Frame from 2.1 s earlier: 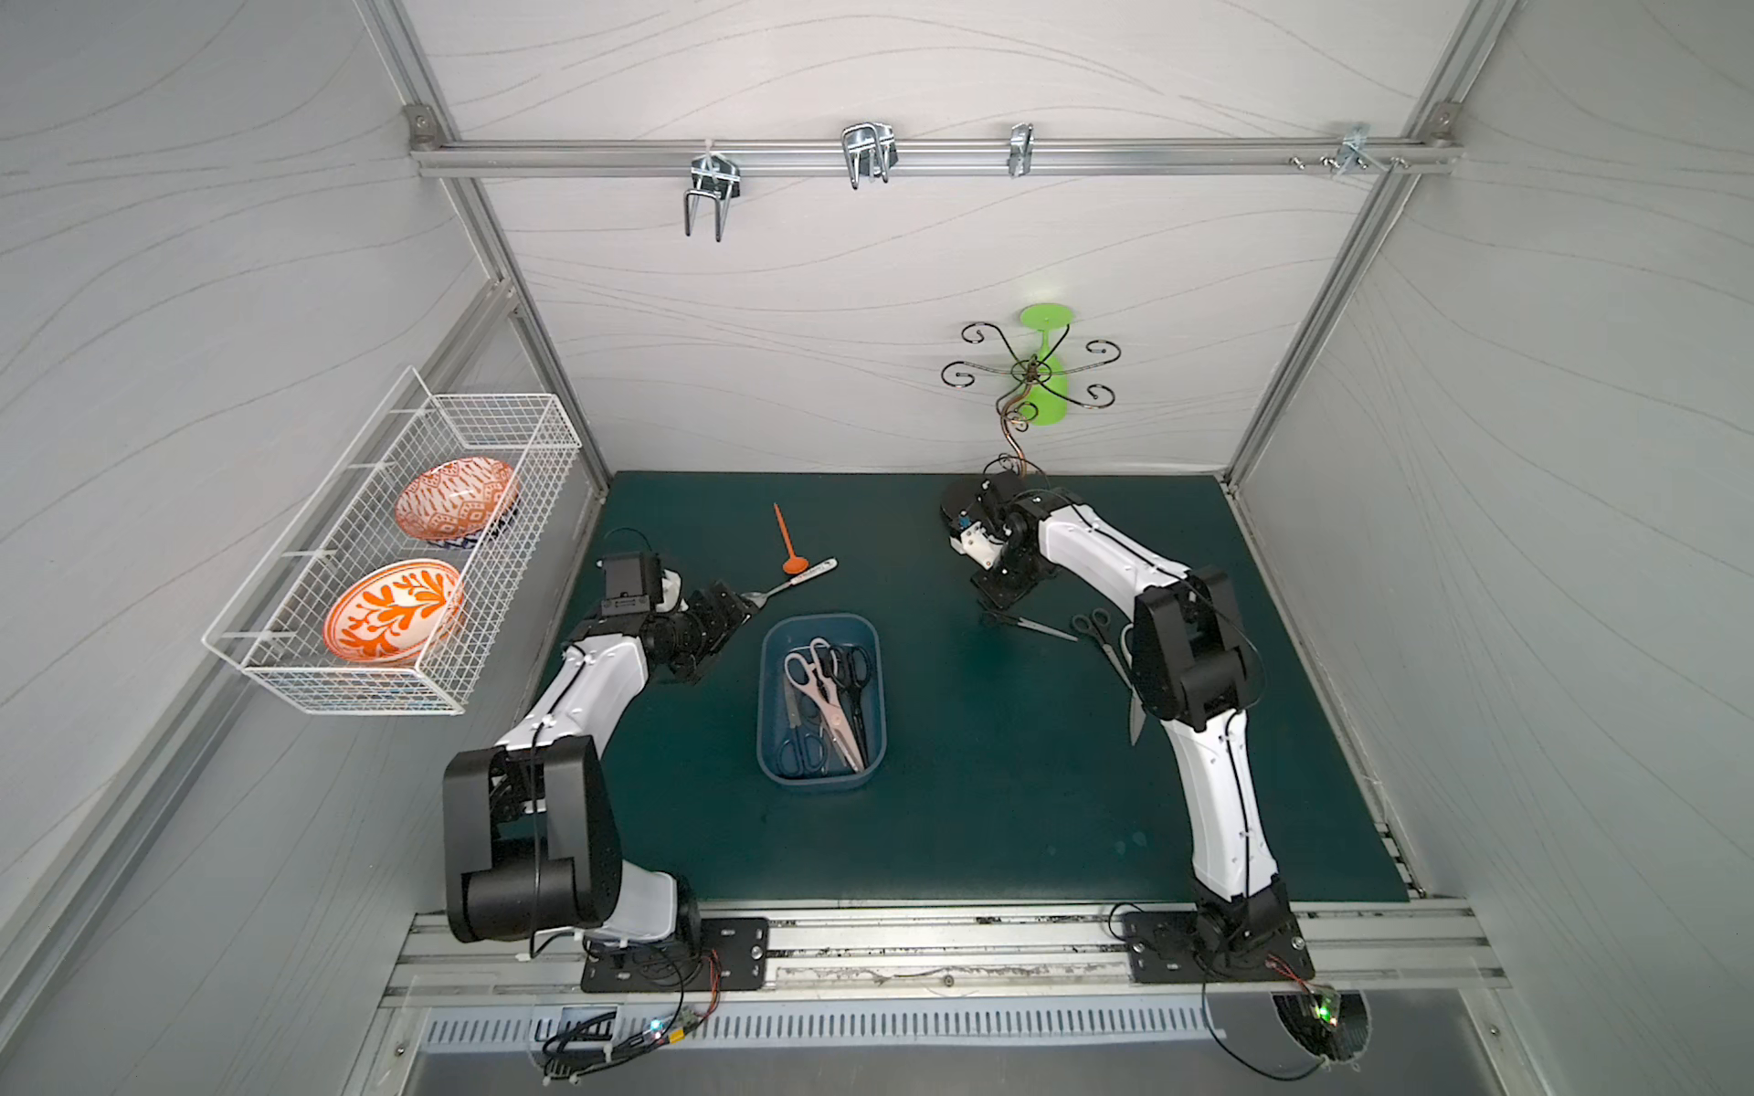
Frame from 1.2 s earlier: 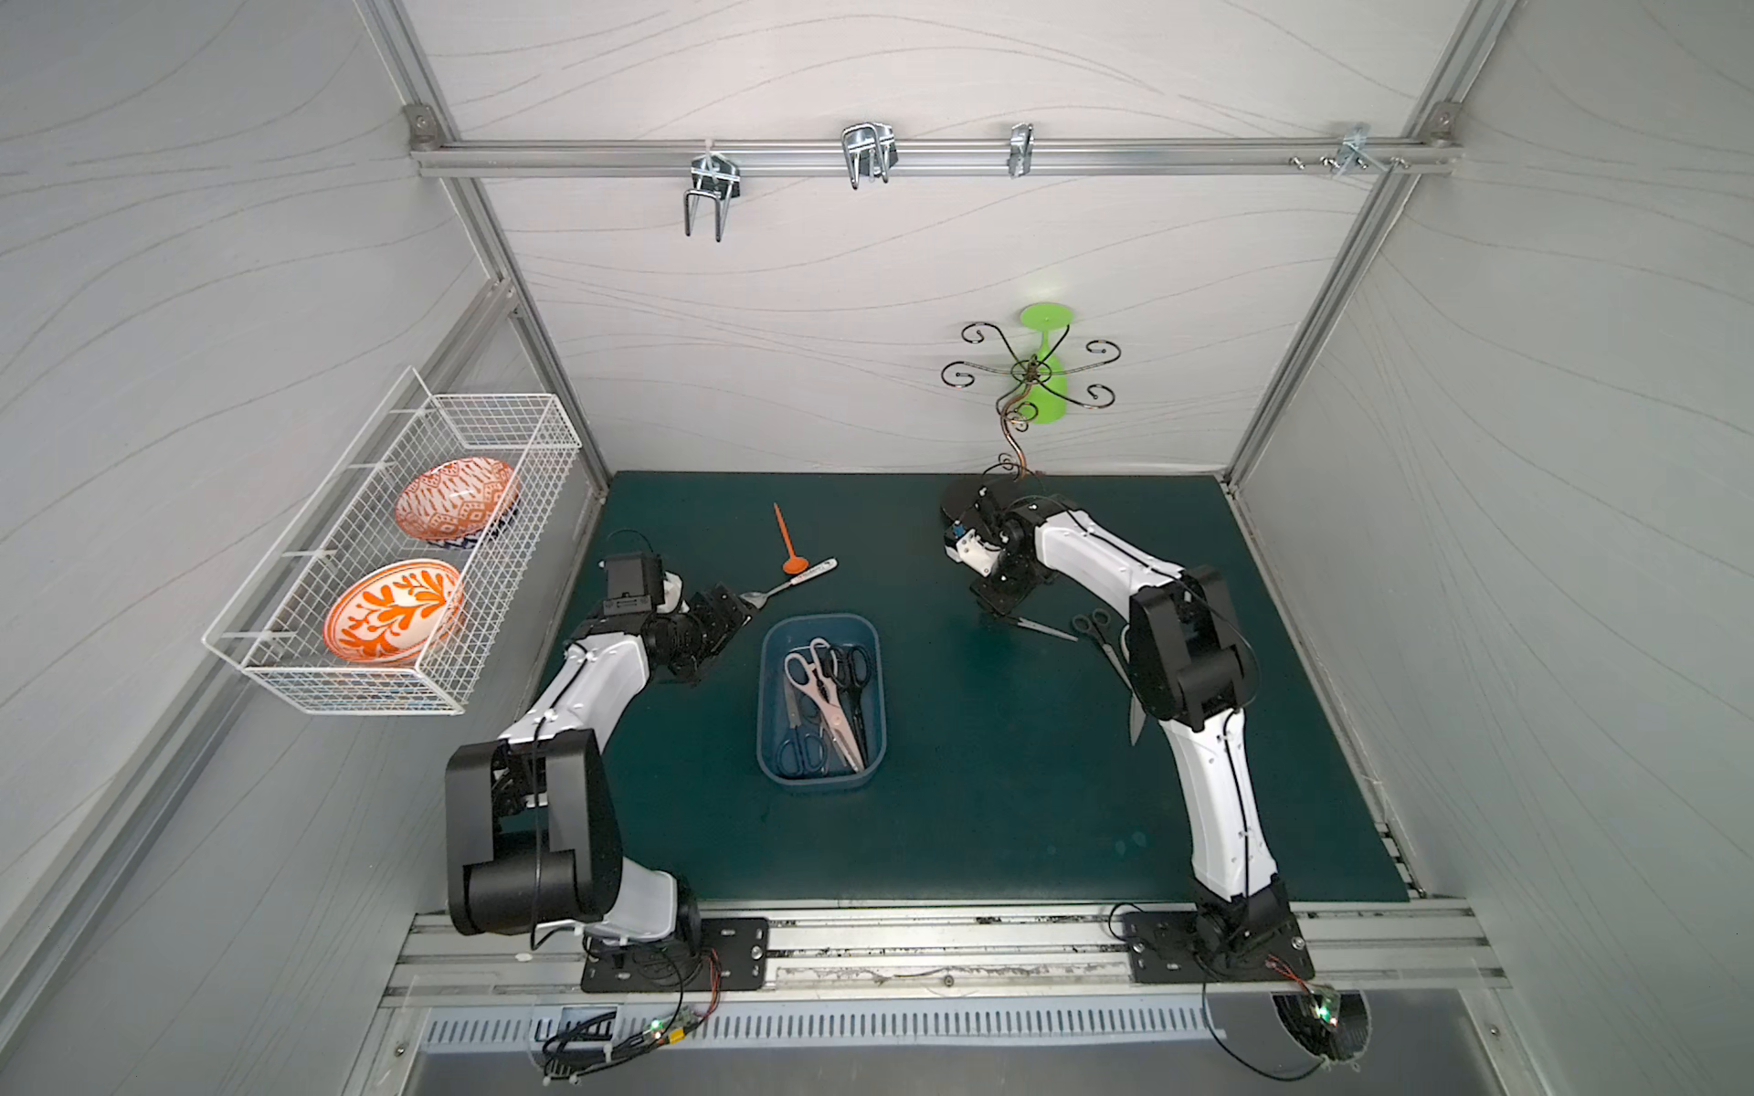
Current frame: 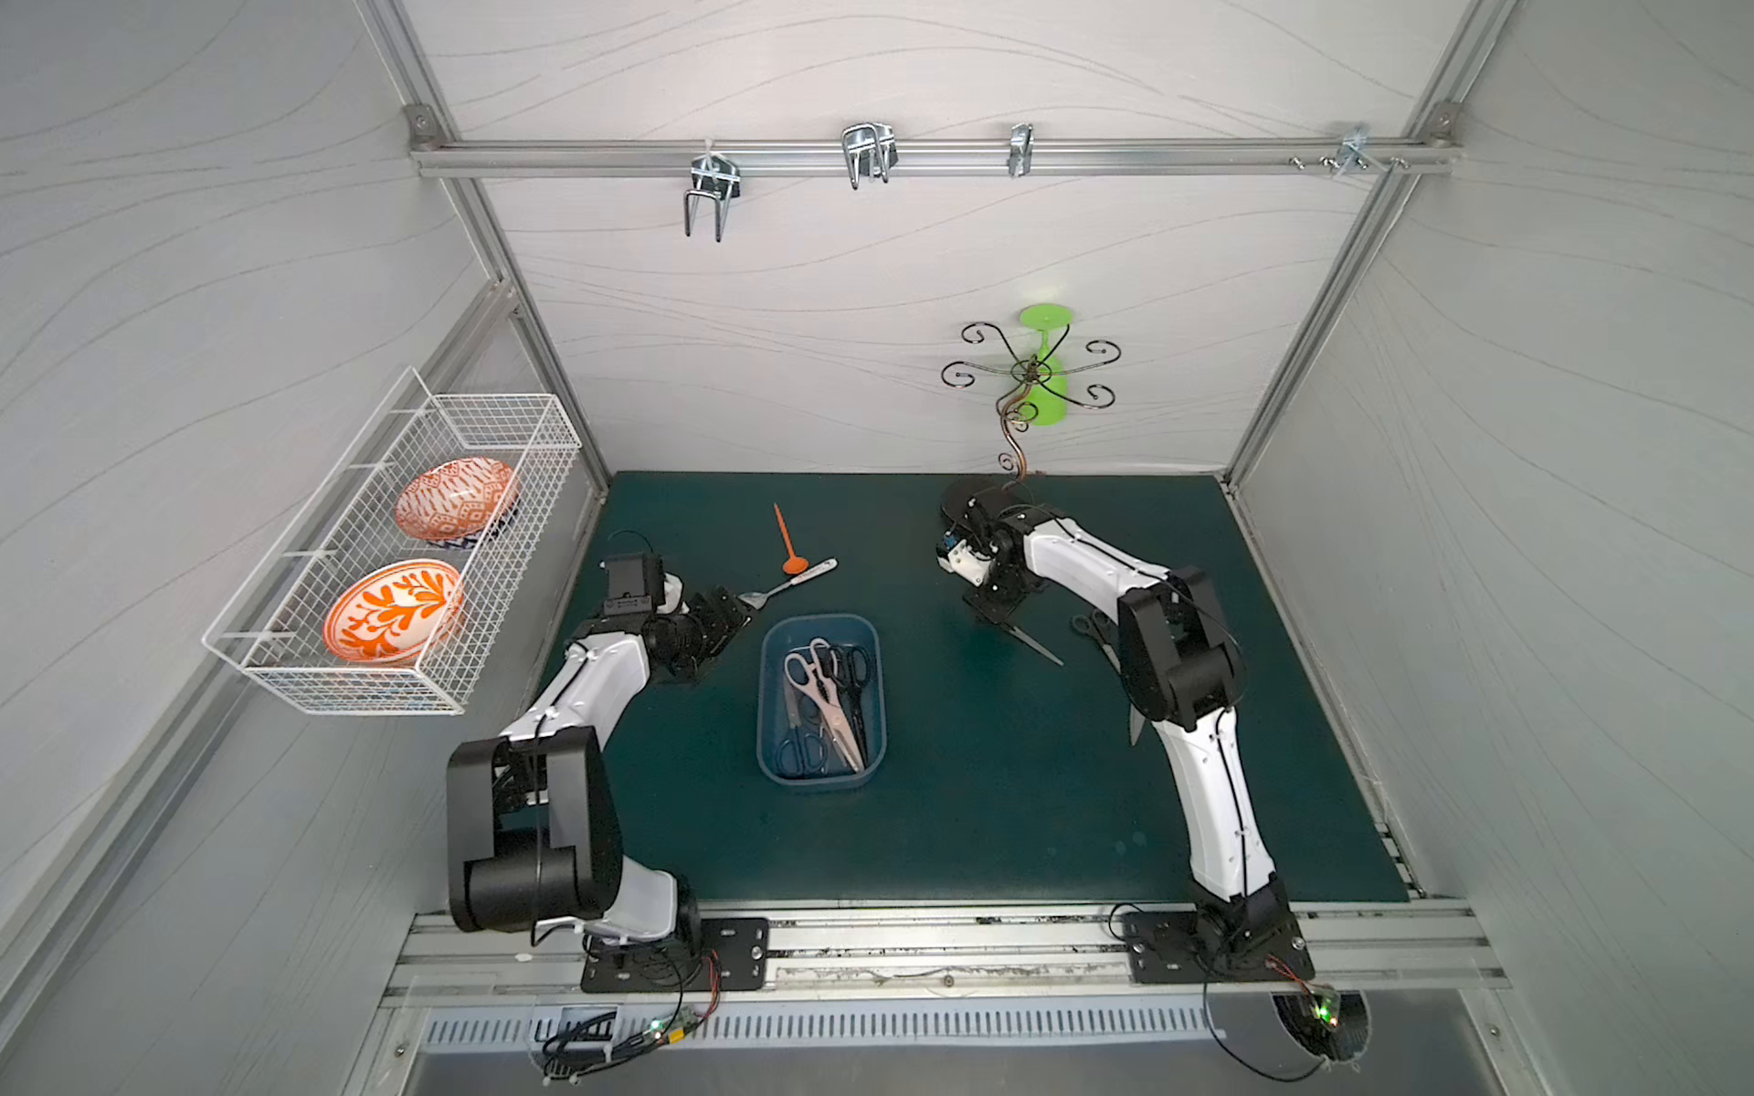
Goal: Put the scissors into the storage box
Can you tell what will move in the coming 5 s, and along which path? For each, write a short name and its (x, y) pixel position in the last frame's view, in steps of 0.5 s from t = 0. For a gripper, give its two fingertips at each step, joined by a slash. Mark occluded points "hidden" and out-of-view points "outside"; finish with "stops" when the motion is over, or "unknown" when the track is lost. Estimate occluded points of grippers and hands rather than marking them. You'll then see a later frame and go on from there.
small dark-handled scissors: (1017, 630) (1011, 630) (940, 632) (844, 652) (800, 696) (792, 704) stops
left gripper: (745, 616)/(735, 595) (745, 616)/(735, 595) (741, 616)/(729, 595) (735, 616)/(721, 595) (726, 616)/(712, 595) (724, 616)/(710, 595) (733, 613)/(719, 591) (789, 610)/(775, 587) (866, 608)/(852, 584) (859, 625)/(847, 601) (858, 627)/(847, 603)
right gripper: (981, 611)/(992, 619) (978, 608)/(989, 616) (919, 605)/(930, 612) (833, 622)/(844, 627) (795, 669)/(806, 674) (781, 674)/(795, 682) (847, 611)/(861, 630) (990, 580)/(1003, 601) (1151, 584)/(1167, 603) (1161, 620)/(1180, 639) (1160, 634)/(1176, 653)

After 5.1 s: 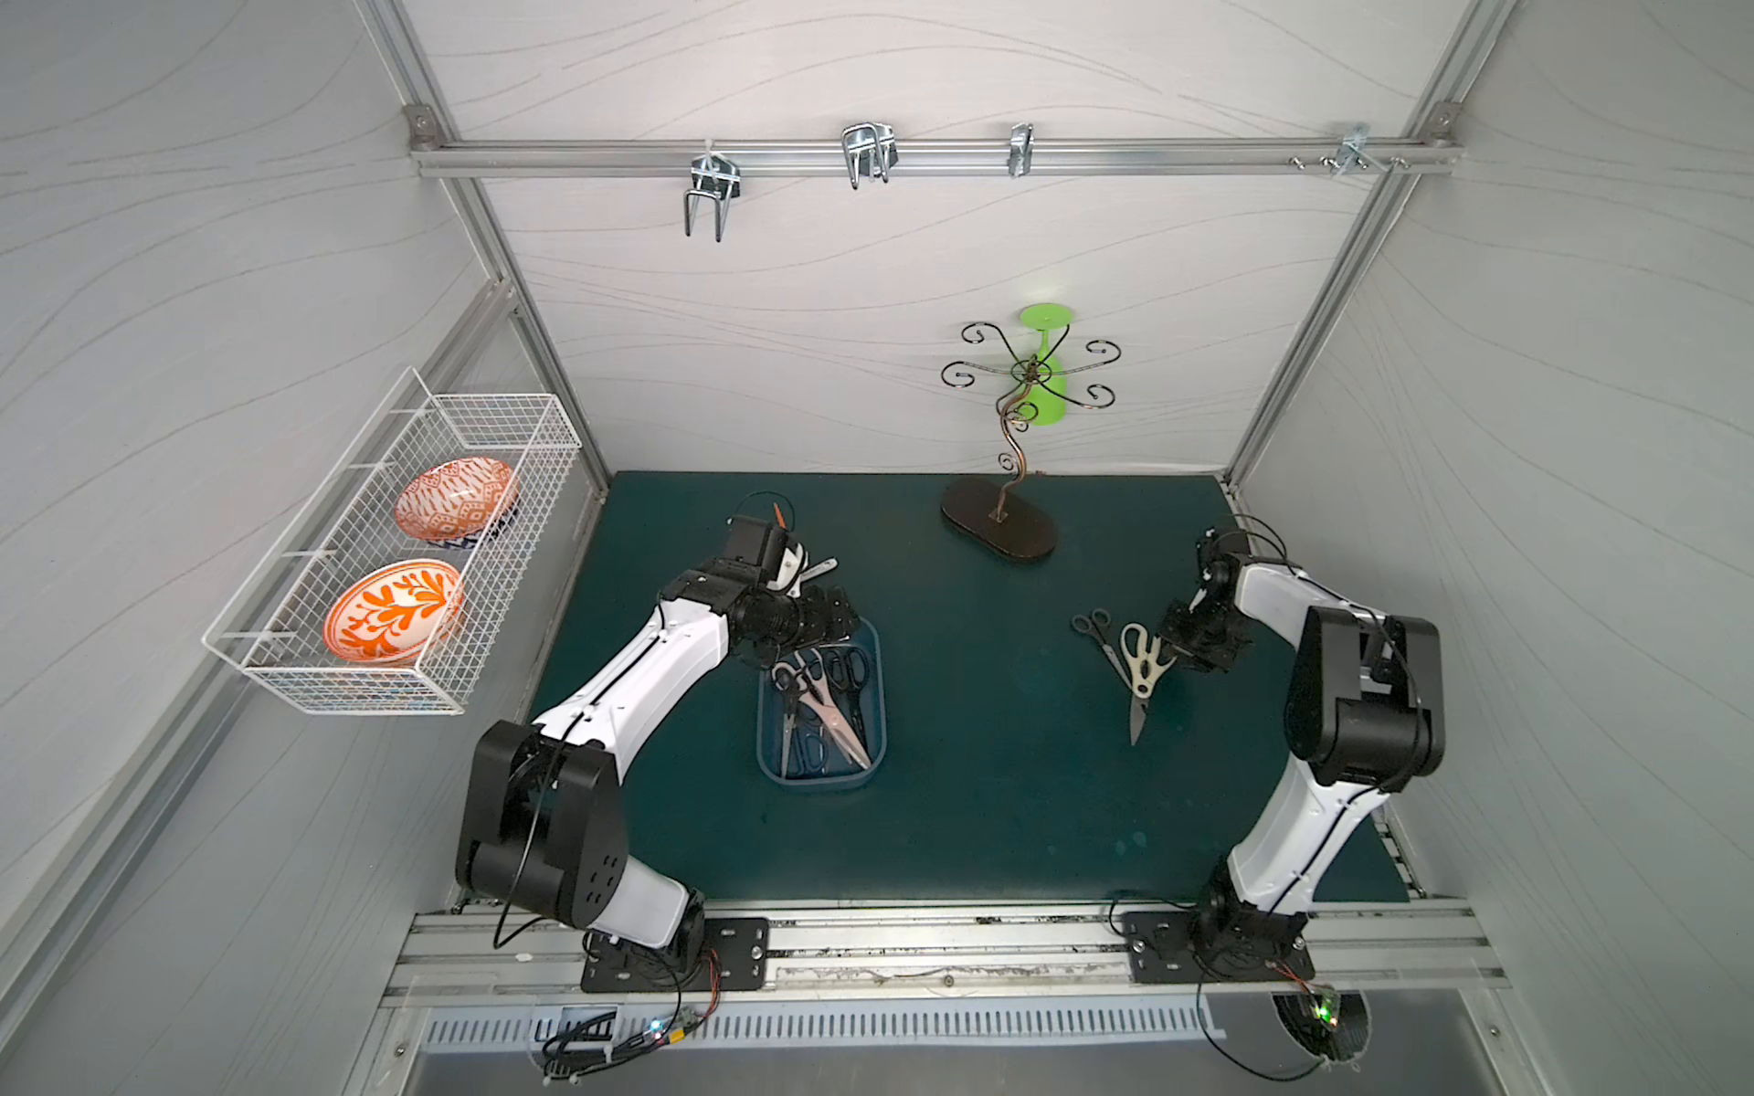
large cream-handled scissors: (1143, 674) (1148, 677) (1151, 660) (1126, 632) (946, 631) (838, 655) (834, 675) (837, 689) stops
left gripper: (858, 627)/(847, 603) (853, 627)/(843, 603) (825, 617)/(815, 594) (783, 605)/(772, 583) (754, 615)/(743, 593) (740, 607)/(723, 585) (737, 603)/(721, 581) (738, 603)/(722, 581) (756, 607)/(741, 585) (795, 616)/(784, 595) (814, 608)/(803, 586)
right gripper: (1159, 636)/(1176, 655) (1162, 643)/(1171, 655) (1165, 624)/(1174, 635) (1145, 593)/(1153, 604) (959, 588)/(967, 599) (849, 618)/(857, 629) (841, 636)/(850, 647) (837, 642)/(850, 654) (895, 615)/(913, 628) (1038, 575)/(1058, 589) (1071, 600)/(1093, 608)

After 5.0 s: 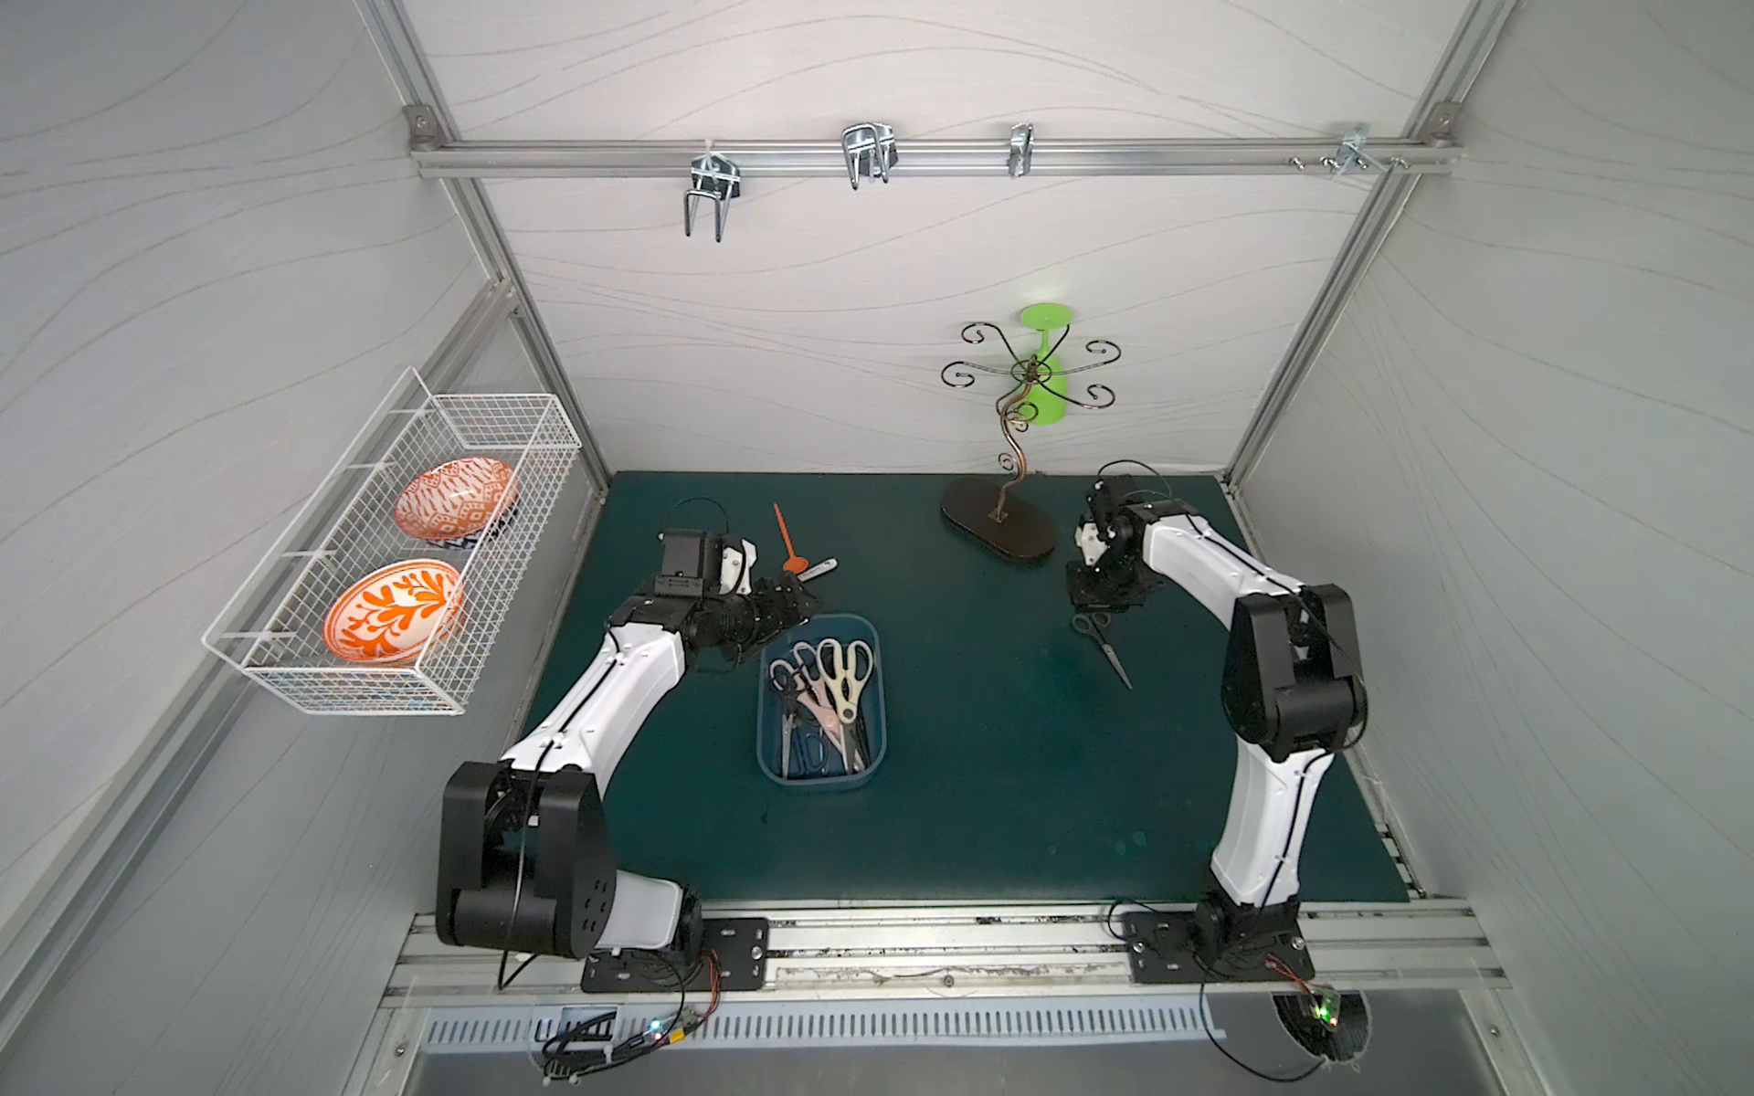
black-handled scissors: (1102, 644) (1102, 644) (1102, 644) (1102, 644) (1099, 644) (1022, 616) (884, 650) (828, 683) (821, 702) stops
left gripper: (814, 608)/(803, 586) (819, 611)/(808, 589) (822, 611)/(811, 589) (822, 611)/(811, 589) (820, 611)/(809, 589) (779, 611)/(767, 589) (755, 616)/(744, 595) (737, 614)/(724, 593) (733, 612)/(719, 590) (730, 616)/(714, 593) (721, 636)/(704, 612)
right gripper: (1072, 600)/(1093, 608) (1069, 611)/(1091, 619) (1063, 616)/(1085, 625) (1066, 619)/(1083, 625) (1066, 619)/(1080, 625) (1002, 583)/(1016, 589) (863, 611)/(877, 616) (809, 650)/(823, 657) (802, 659)/(817, 670) (887, 624)/(902, 642) (1077, 586)/(1087, 614)

